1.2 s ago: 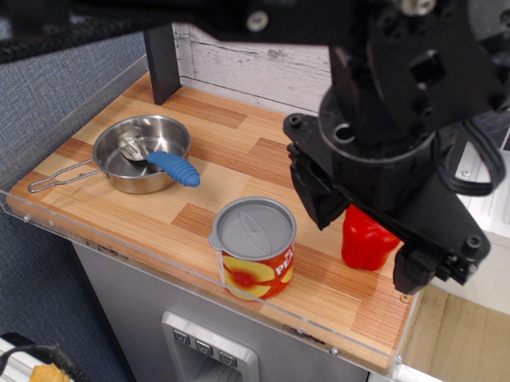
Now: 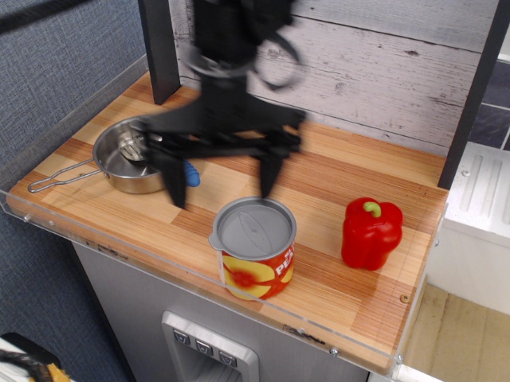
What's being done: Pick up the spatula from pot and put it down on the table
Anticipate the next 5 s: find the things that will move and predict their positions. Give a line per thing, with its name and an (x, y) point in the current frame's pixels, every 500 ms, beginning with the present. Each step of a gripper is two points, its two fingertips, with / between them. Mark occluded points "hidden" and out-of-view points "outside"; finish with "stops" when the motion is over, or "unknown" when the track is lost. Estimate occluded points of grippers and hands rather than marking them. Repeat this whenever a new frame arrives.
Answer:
blue-handled fork spatula: (161, 162) (161, 162) (161, 162) (161, 162) (161, 162) (161, 164) (160, 166) (161, 166) (164, 163) (160, 149) (171, 124)
black robot gripper: (179, 206)/(265, 197) (129, 170)/(196, 147) (111, 153)/(168, 125) (118, 167)/(171, 140) (128, 165)/(172, 139) (131, 171)/(175, 146) (133, 177)/(177, 152) (141, 177)/(178, 157) (150, 174)/(175, 160) (146, 163)/(167, 150) (156, 140)/(177, 126)

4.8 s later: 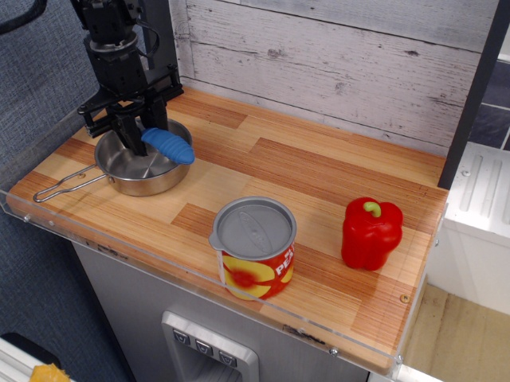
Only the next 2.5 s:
blue-handled fork spatula: (155, 138) (196, 103) (273, 102) (318, 127) (338, 150) (341, 164)
black robot gripper: (140, 154)/(161, 141) (181, 119)/(201, 104) (250, 115)/(269, 100) (297, 142)/(311, 127) (317, 165)/(330, 151) (319, 181)/(338, 158)

